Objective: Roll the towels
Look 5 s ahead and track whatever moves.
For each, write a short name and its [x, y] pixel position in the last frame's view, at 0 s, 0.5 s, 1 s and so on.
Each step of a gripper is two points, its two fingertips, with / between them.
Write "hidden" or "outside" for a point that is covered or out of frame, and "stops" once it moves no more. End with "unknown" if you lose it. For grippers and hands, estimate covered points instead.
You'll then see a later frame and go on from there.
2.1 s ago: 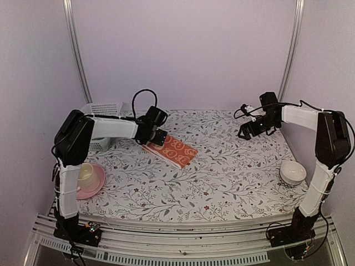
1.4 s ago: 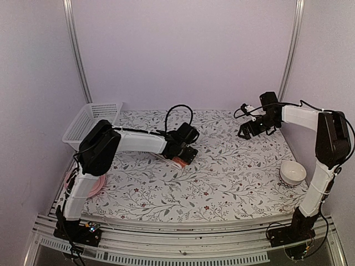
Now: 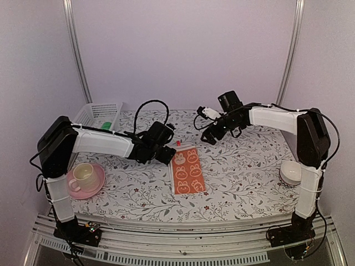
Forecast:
orange bunny-print towel: [187, 170] [188, 168] [191, 162] [191, 162] [191, 164] [191, 165] [190, 165] [188, 165] stops
robot's left gripper: [152, 142]/[170, 153] [147, 149]/[164, 161] [158, 160]/[170, 180] [184, 165]/[185, 184] [185, 175]/[185, 187] [186, 182]/[186, 182] [183, 185]/[183, 185] [180, 181]/[180, 181] [180, 184]/[180, 184] [179, 180]/[181, 188] [177, 182]/[179, 190]
robot's right gripper: [202, 139]/[213, 127] [195, 151]/[206, 138] [199, 143]/[210, 130] [218, 114]/[230, 100] [233, 119]/[245, 105] [234, 138]/[243, 120] [225, 187]/[220, 162] [208, 194]/[203, 178] [203, 187]/[201, 177] [200, 184]/[200, 183] [198, 180]/[198, 180]

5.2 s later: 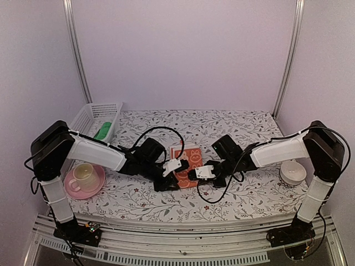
robot's left gripper: [177, 183]/[178, 188] [177, 183]/[177, 183] [177, 181]/[177, 181] [177, 180]/[177, 180] [176, 178]/[176, 179] [176, 178]/[176, 178] [175, 177]/[176, 177] [165, 167]/[171, 181] [174, 178]/[174, 189] [177, 174]/[177, 183] [179, 178]/[179, 178]
robot's right gripper: [200, 183]/[200, 183] [202, 185]/[201, 183] [205, 185]/[204, 178] [205, 179]/[203, 172] [203, 179]/[203, 179] [201, 177]/[201, 177] [201, 176]/[201, 176] [199, 175]/[199, 174] stops

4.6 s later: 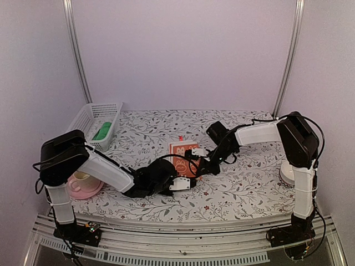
orange bunny-print towel: [185, 162] [186, 161] [190, 163] [191, 165] [191, 166] [188, 168] [187, 168] [188, 168] [189, 167] [190, 168] [193, 168]
robot's left gripper: [177, 174]/[177, 182] [180, 178]/[180, 178] [185, 180]/[185, 181] [186, 184]/[186, 184] [185, 186]/[185, 186] [172, 182]/[174, 190] [173, 178]/[174, 188] [180, 180]/[180, 187] [180, 178]/[180, 188] [182, 185]/[182, 186] [186, 186]/[186, 187]
robot's right gripper: [198, 175]/[198, 174] [199, 174]/[199, 173] [219, 170]/[218, 156] [206, 189]/[203, 177] [202, 179]/[202, 178] [199, 178]/[199, 177] [199, 182]/[199, 181] [199, 182]/[199, 181] [200, 182]/[200, 182] [202, 183]/[200, 179] [216, 181]/[212, 167]

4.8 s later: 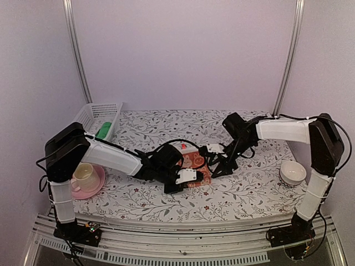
orange bunny-print towel: [194, 168] [193, 168] [192, 168] [192, 168] [189, 168] [188, 167] [188, 168] [189, 169] [190, 170] [194, 172] [198, 174]
robot's left gripper: [186, 186]/[186, 187] [186, 186]/[186, 186] [187, 186]/[187, 186] [186, 185]/[186, 186] [169, 177]/[172, 189] [169, 181]/[170, 189] [176, 181]/[176, 188] [181, 178]/[180, 189] [183, 185]/[183, 187] [188, 185]/[188, 186] [191, 190]/[191, 190]
robot's right gripper: [212, 178]/[208, 166] [213, 189]/[208, 174] [204, 189]/[201, 177] [202, 182]/[202, 181] [199, 182]/[199, 182] [196, 181]/[196, 181] [197, 183]/[197, 182] [198, 185]/[198, 184] [199, 186]/[199, 185] [207, 186]/[204, 179] [218, 183]/[214, 170]

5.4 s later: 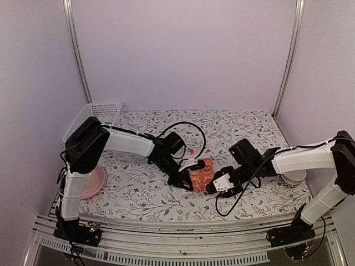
robot's left gripper: [191, 189]/[191, 189] [191, 189]/[191, 189] [191, 189]/[191, 189] [191, 189]/[191, 191] [177, 180]/[179, 192] [175, 182]/[177, 197] [185, 179]/[184, 192] [189, 187]/[189, 187] [194, 188]/[194, 189] stops
robot's right gripper: [216, 196]/[210, 184] [210, 192]/[205, 180] [209, 194]/[206, 185] [207, 189]/[205, 185] [206, 185]/[206, 183] [203, 184]/[203, 183] [203, 187]/[203, 187] [205, 189]/[204, 188] [217, 183]/[213, 174] [228, 187]/[223, 173] [213, 194]/[208, 181]

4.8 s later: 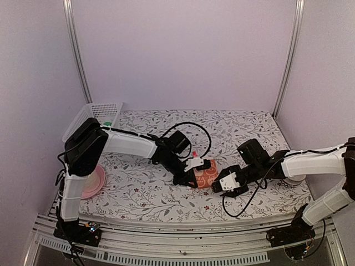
orange bunny-print towel: [204, 173] [204, 175] [204, 176] [204, 176] [200, 175] [197, 173] [199, 178] [200, 180] [201, 181] [205, 182] [209, 181]
robot's left gripper: [196, 187]/[196, 188] [196, 189]/[196, 189] [196, 189]/[196, 190] [196, 189]/[196, 190] [189, 185]/[189, 196] [179, 186]/[180, 199] [186, 181]/[187, 191] [192, 187]/[191, 198] [193, 192]/[193, 193] [196, 193]/[196, 194] [199, 192]/[199, 193]
robot's right gripper: [220, 195]/[215, 181] [211, 193]/[207, 181] [211, 193]/[207, 181] [211, 192]/[209, 185] [209, 185]/[208, 184] [204, 185]/[204, 184] [204, 189]/[203, 188] [206, 192]/[205, 191] [207, 193]/[206, 192] [215, 190]/[210, 180] [234, 192]/[229, 173]

